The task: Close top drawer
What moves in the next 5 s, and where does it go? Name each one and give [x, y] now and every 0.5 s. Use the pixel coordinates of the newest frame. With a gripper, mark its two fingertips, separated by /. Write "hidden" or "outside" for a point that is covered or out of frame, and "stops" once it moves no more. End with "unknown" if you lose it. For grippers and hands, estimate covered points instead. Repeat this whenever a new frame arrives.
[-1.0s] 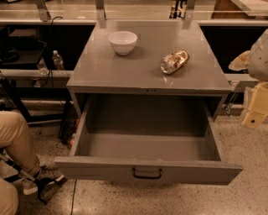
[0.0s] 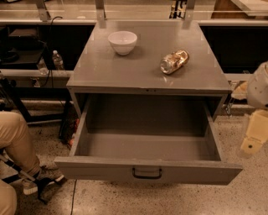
grey top drawer with black handle: [147, 139] [147, 139] [147, 139] [147, 139] [147, 139] [147, 139] [147, 136] [147, 132] [147, 127] [147, 124] [148, 117]
robot gripper with yellow fingers: [232, 96]/[244, 156] [235, 111]/[240, 169] [239, 127]/[236, 182] [236, 146]/[229, 191] [220, 175]/[214, 192] [212, 176]/[207, 189] [204, 170]/[199, 179] [196, 163]/[191, 170] [190, 158]/[186, 164] [184, 153]/[180, 158] [178, 144]/[174, 148]

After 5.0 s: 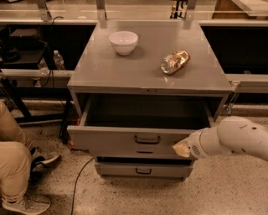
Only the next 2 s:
grey top drawer with black handle: [148, 117] [147, 112] [147, 109] [147, 107] [147, 105]
robot gripper with yellow fingers: [178, 144]/[174, 148] [176, 140]/[172, 144] [174, 136]/[171, 141] [173, 134]/[169, 138] [172, 131]/[168, 136]

